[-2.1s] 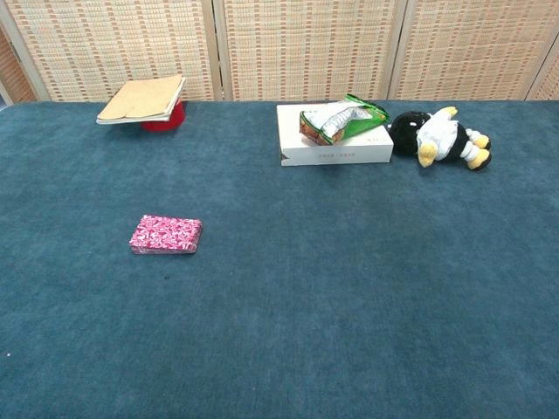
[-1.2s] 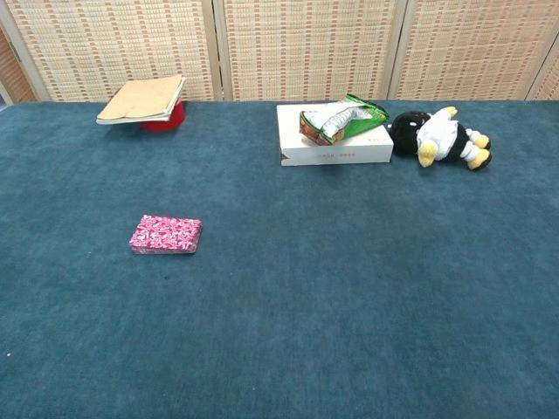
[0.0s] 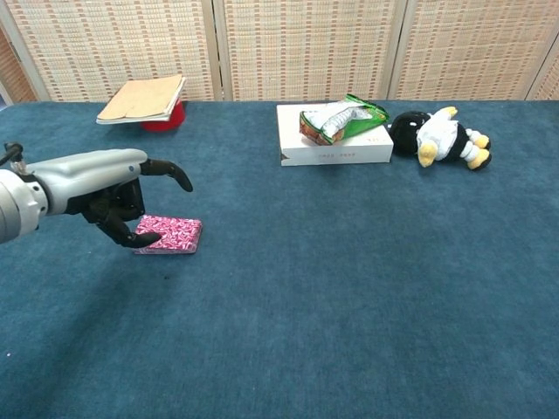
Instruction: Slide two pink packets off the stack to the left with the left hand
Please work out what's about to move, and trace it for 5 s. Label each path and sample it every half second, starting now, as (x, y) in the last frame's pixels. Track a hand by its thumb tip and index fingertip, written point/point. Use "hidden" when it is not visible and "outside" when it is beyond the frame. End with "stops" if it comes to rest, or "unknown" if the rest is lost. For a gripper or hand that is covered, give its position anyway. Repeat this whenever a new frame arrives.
pink patterned packet: (166, 233) (166, 233) (166, 233) (166, 233) (164, 235) (161, 235) (160, 235) (158, 233) (144, 228) (100, 222) (69, 233)
left robot hand: (160, 237)/(190, 190) (180, 248)/(206, 203) (195, 252)/(216, 210) (191, 255)/(208, 219) (175, 253)/(190, 218) (166, 253)/(182, 215) (159, 254)/(175, 214) (159, 252)/(173, 215) (144, 248)/(160, 211) (97, 241)/(116, 205) (69, 250)/(87, 216)

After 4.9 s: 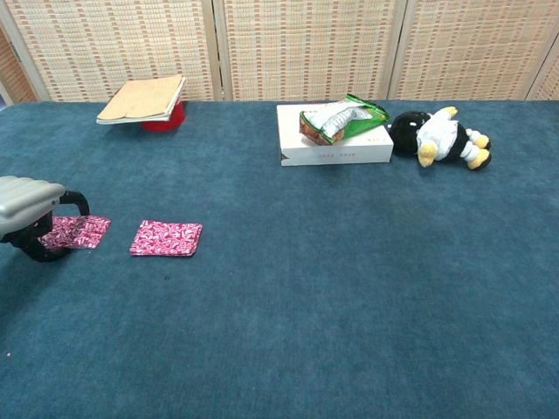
left robot hand: (69, 250)/(86, 216) (69, 252)/(91, 218) (72, 250)/(100, 207) (109, 244)/(141, 195) (145, 256)/(172, 208) (162, 262)/(185, 215) (166, 260)/(186, 219) (170, 259)/(189, 221) (176, 260)/(193, 224) (179, 259)/(194, 225) (179, 257)/(192, 224)

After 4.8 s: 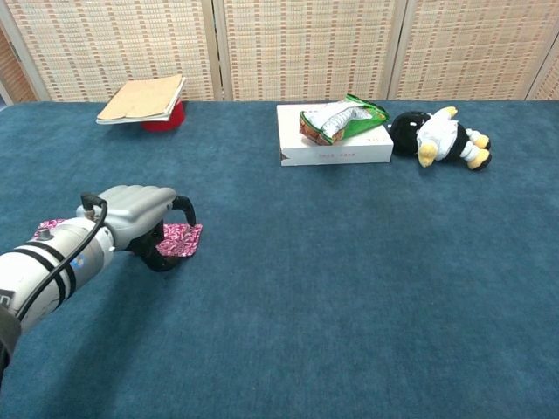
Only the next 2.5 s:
pink patterned packet: (166, 238) (162, 237) (93, 240) (34, 257) (12, 280) (16, 282)
left robot hand: (180, 258)/(193, 225) (178, 254)/(190, 222) (104, 264)/(124, 228) (42, 282)/(67, 244) (15, 301)/(43, 258) (16, 302)/(46, 252)

